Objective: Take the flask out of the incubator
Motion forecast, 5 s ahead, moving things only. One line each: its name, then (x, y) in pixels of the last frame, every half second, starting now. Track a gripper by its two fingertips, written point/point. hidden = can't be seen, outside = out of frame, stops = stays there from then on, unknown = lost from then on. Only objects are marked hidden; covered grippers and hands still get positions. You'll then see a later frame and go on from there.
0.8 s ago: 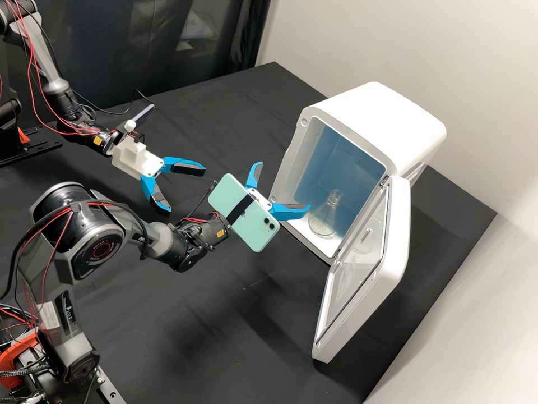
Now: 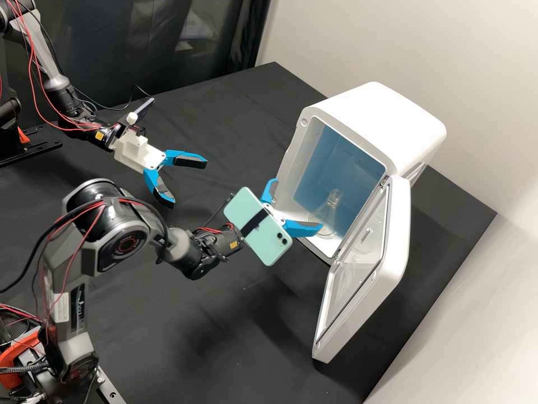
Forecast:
right gripper: (277, 179)/(323, 226) (280, 172)/(328, 214) (283, 166)/(334, 201) (283, 169)/(333, 205) (281, 175)/(330, 214) (282, 180)/(329, 221) (295, 181)/(342, 221) (303, 179)/(350, 220) (306, 180)/(349, 219) (308, 181)/(348, 219) (308, 185)/(346, 223)

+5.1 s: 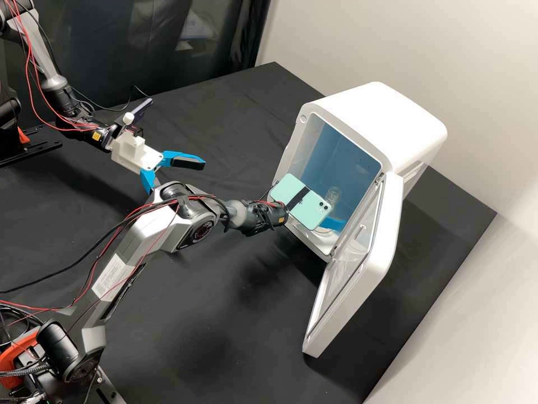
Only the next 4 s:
right gripper: (308, 185)/(346, 223) (313, 185)/(350, 222) (316, 186)/(350, 219) (320, 183)/(349, 209) (325, 184)/(347, 203) (329, 189)/(345, 201) (330, 189)/(345, 201) (331, 189)/(347, 203) (323, 183)/(341, 199)

